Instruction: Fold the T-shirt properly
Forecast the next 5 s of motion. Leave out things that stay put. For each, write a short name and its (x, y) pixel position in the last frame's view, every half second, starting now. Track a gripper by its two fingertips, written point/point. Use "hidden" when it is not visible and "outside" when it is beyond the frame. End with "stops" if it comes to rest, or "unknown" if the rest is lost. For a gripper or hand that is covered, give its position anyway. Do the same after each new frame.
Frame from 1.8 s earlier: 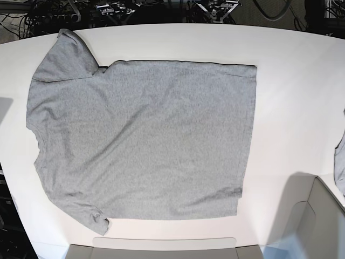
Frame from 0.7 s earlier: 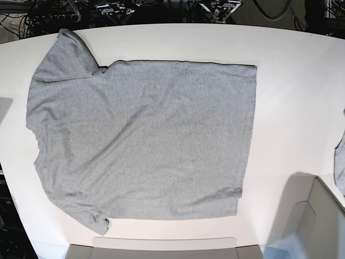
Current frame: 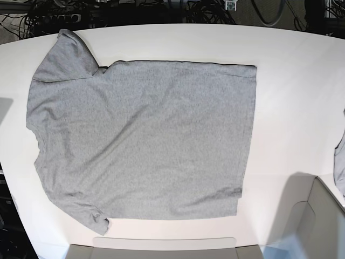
robot's left gripper: outside outside (242, 9)/(237, 9) (245, 29)/(238, 29) (243, 35)/(235, 34) (242, 37)/(235, 37) (241, 36)/(234, 36) (242, 38)/(235, 37) (247, 51)/(237, 53) (253, 59)/(248, 63) (240, 66)/(235, 70)
robot's right gripper: (112, 3)/(112, 3) (102, 7)/(102, 7) (93, 24)/(88, 24) (49, 44)/(39, 41) (43, 68)/(37, 63) (53, 60)/(45, 56) (46, 53)/(40, 48) (71, 60)/(65, 56) (72, 57)/(66, 53) (69, 58)/(63, 54) (69, 59)/(63, 55)

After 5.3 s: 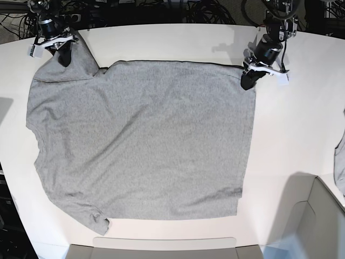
gray T-shirt: (137, 138) (135, 128) (137, 119) (137, 128) (137, 136) (137, 139) (137, 142) (137, 144) stops
robot's left gripper: (234, 71)/(234, 71) (247, 49)/(247, 49) (262, 56)/(261, 56) (260, 87)/(260, 88) (250, 103)/(250, 104) (251, 116)/(250, 117) (248, 130)/(248, 131) (249, 134)/(248, 134) (244, 137)/(242, 139) (254, 143)/(250, 148) (228, 115)/(228, 115)
robot's right gripper: (66, 61)/(66, 61) (39, 46)/(39, 46) (30, 62)/(30, 62) (27, 83)/(27, 83) (31, 95)/(31, 95) (43, 113)/(42, 113) (46, 125)/(45, 125) (45, 129)/(45, 129) (51, 140)/(48, 140) (38, 149)/(26, 147) (43, 107)/(43, 107)

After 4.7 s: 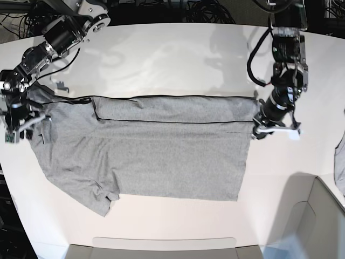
gray T-shirt: (137, 146) (137, 146) (137, 144) (138, 141) (138, 140) (138, 140) (151, 135) (157, 128) (160, 120) (161, 113) (157, 110)
robot's left gripper: (248, 135)/(248, 135) (230, 108)/(230, 108) (241, 91)/(241, 91) (253, 75)/(252, 75) (233, 113)/(233, 113) (219, 104)/(219, 104) (235, 72)/(234, 72) (244, 57)/(243, 57) (262, 50)/(262, 49) (262, 55)/(262, 55) (258, 67)/(258, 67)
robot's right gripper: (28, 135)/(23, 134) (40, 107)/(39, 107) (38, 101)/(37, 101) (37, 98)/(37, 98) (37, 98)/(37, 98) (37, 99)/(37, 99) (56, 96)/(55, 96) (61, 84)/(60, 84) (60, 75)/(60, 75) (45, 76)/(44, 76) (44, 80)/(43, 80)

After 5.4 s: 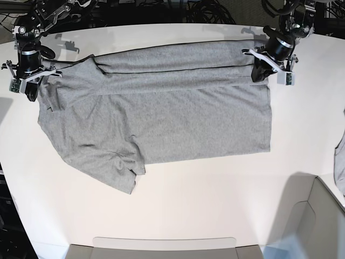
gray T-shirt: (154, 108) (153, 107) (153, 107) (150, 101) stops
robot's left gripper: (252, 72)/(252, 72) (239, 77)/(239, 77) (240, 79)/(240, 79) (241, 82)/(241, 82) (243, 94)/(243, 94) (231, 96)/(230, 96) (228, 103)/(228, 103) (228, 103)/(228, 103) (247, 121)/(242, 122) (267, 149)/(260, 151) (259, 142)/(252, 142)
robot's right gripper: (31, 97)/(30, 97) (47, 143)/(46, 143) (67, 122)/(66, 122) (62, 95)/(62, 95) (57, 147)/(43, 150) (88, 169)/(77, 170) (84, 161)/(73, 163) (96, 156)/(85, 158) (105, 156)/(94, 159) stops

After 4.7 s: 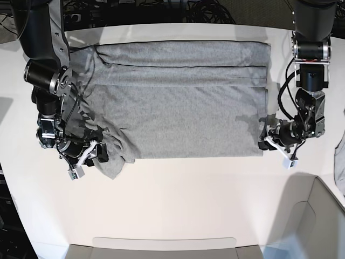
gray T-shirt: (151, 101) (151, 101) (151, 101) (151, 100) (150, 100) (148, 98) (146, 94) (145, 88) (145, 87) (143, 82) (142, 78)
robot's left gripper: (264, 142)/(257, 142) (254, 143)/(247, 143) (252, 141)/(251, 142) (252, 146)/(251, 146) (260, 140)/(259, 140) (261, 128)/(261, 128) (266, 120)/(265, 120) (262, 110)/(261, 110) (265, 115)/(264, 115) (262, 98)/(261, 98) (260, 87)/(259, 86)
robot's right gripper: (104, 156)/(93, 159) (105, 155)/(94, 158) (105, 159)/(104, 159) (99, 170)/(99, 171) (93, 165)/(92, 165) (90, 158)/(89, 158) (84, 147)/(83, 147) (72, 140)/(71, 141) (62, 140)/(61, 140) (63, 127)/(62, 127) (52, 113)/(51, 113)

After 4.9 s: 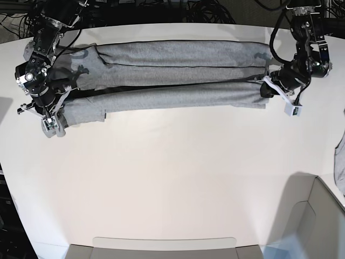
gray T-shirt: (142, 78) (143, 76) (144, 75) (144, 74) (144, 73) (144, 73) (144, 73) (143, 73) (156, 76) (173, 80) (189, 83)
robot's left gripper: (260, 89)/(260, 89) (260, 83)/(259, 83) (258, 81)/(257, 81) (258, 71)/(257, 71) (258, 66)/(257, 66) (261, 71)/(252, 69) (267, 69)/(257, 66) (256, 67)/(247, 65) (255, 70)/(253, 70) (278, 81)/(276, 80) (310, 98)/(308, 97)
robot's right gripper: (54, 116)/(53, 116) (54, 103)/(53, 103) (58, 97)/(57, 97) (58, 85)/(57, 85) (66, 73)/(65, 74) (67, 72)/(66, 72) (69, 71)/(68, 71) (69, 71)/(68, 72) (70, 74)/(66, 75) (77, 82)/(66, 85) (50, 95)/(38, 94)

